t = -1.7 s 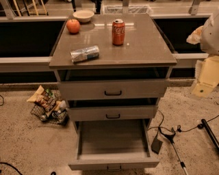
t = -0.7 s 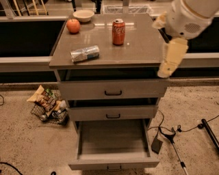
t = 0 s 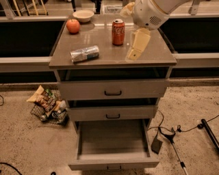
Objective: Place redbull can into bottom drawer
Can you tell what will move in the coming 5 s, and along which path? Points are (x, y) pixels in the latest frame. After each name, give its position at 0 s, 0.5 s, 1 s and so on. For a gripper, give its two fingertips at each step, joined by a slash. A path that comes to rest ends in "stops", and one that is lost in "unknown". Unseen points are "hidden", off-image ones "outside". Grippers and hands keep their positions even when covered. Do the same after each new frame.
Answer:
silver and blue Red Bull can: (85, 54) (85, 54) (85, 54) (85, 54) (85, 54) (85, 54) (85, 54) (85, 55) (86, 53) (87, 52) (89, 54)
robot gripper with yellow fingers: (130, 60)/(120, 14) (120, 60)/(112, 16) (111, 59)/(103, 18) (98, 59)/(92, 22) (89, 61)/(84, 26) (86, 64)/(80, 31) (85, 66)/(78, 35) (83, 66)/(77, 44) (82, 61)/(78, 47) (82, 58)/(80, 46) (84, 60)/(82, 45)

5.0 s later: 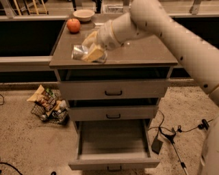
silver and blue Red Bull can: (89, 54) (91, 67) (93, 79) (101, 90) (109, 101) (115, 110) (120, 117) (123, 124) (123, 128) (124, 132) (126, 137)
robot gripper with yellow fingers: (84, 60)/(82, 45) (86, 72)/(85, 58) (87, 84)/(87, 71) (94, 95)/(95, 83) (102, 105)/(103, 94) (108, 113)/(110, 103) (114, 120)/(115, 110) (118, 127)/(119, 117) (118, 131)/(119, 121) (119, 135)/(120, 125) (121, 139)/(122, 130)

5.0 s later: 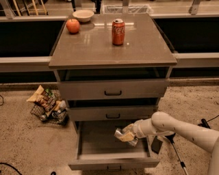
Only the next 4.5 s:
silver and blue Red Bull can: (126, 137) (130, 144) (133, 150) (133, 149) (130, 145) (129, 143) (128, 141) stops
robot gripper with yellow fingers: (121, 139)/(122, 130) (125, 145)/(126, 137) (129, 151)/(130, 143) (128, 150)/(130, 142) (126, 146)/(128, 138) (125, 143)/(127, 136) (124, 142)/(126, 134) (123, 142)/(125, 134) stops

